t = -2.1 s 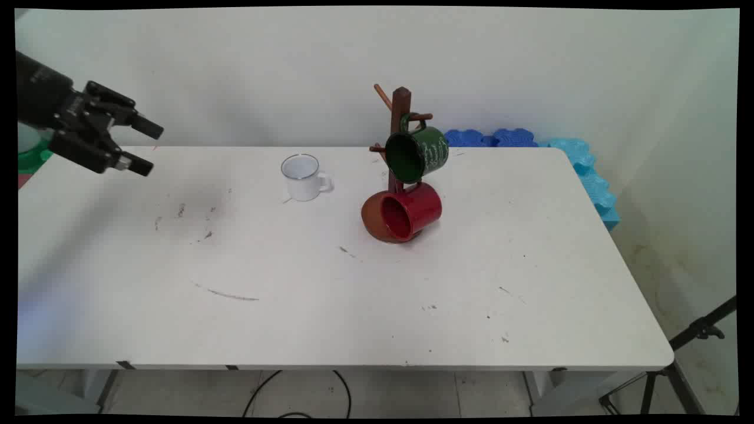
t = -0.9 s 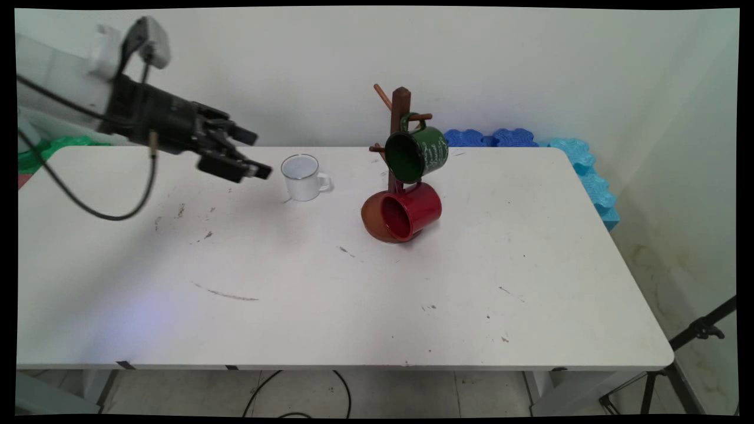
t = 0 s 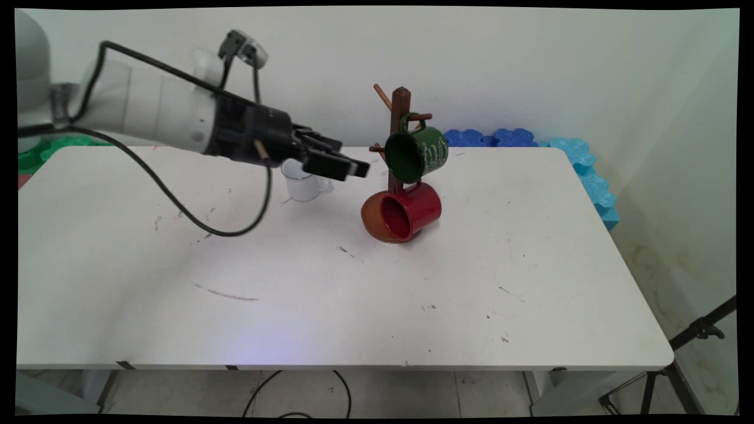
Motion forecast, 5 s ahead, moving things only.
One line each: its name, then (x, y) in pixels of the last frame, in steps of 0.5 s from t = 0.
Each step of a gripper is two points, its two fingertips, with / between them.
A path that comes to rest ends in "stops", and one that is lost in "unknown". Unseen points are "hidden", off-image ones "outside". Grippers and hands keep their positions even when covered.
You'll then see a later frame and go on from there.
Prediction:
green mug with white pattern: (417, 152) (417, 152) (417, 152) (417, 152) (417, 152) (419, 151) (420, 149) (423, 148) (427, 148) (435, 149) (447, 149)
robot gripper: (366, 170)/(339, 146) (401, 170)/(370, 149) (424, 170)/(392, 151) (432, 172)/(400, 154) (439, 174)/(408, 157) (441, 172)/(411, 156) (442, 170)/(414, 156) (443, 168)/(419, 156) (446, 168)/(432, 160) (454, 169)/(444, 163) (466, 169)/(458, 164)

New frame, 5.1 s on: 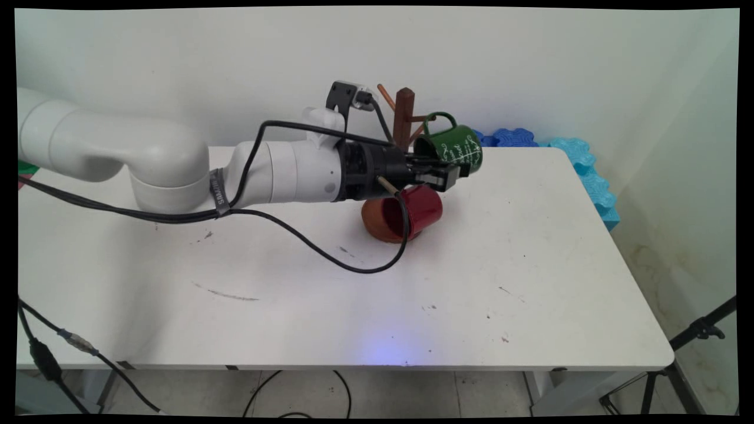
green mug with white pattern: (449, 150) (451, 161) (447, 159) (432, 159) (415, 160) (394, 161) (355, 168) (315, 174) (278, 187) (249, 218) (258, 244)
robot gripper: (468, 170)/(459, 164) (472, 180)/(465, 174) (468, 177)/(461, 171) (452, 177)/(445, 172) (433, 178)/(428, 172) (409, 181)/(405, 175) (364, 189)/(362, 183) (319, 198)/(320, 191) (276, 212)/(279, 205) (241, 242)/(244, 235) (247, 265)/(251, 258)

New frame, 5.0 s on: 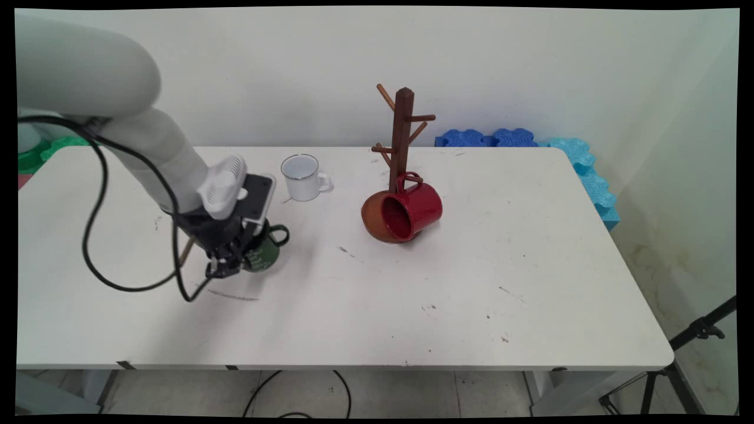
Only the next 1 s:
green mug with white pattern: (258, 244) (273, 264) (279, 270)
robot gripper: (247, 265)/(251, 258) (263, 285)/(266, 278) (270, 295)/(275, 278)

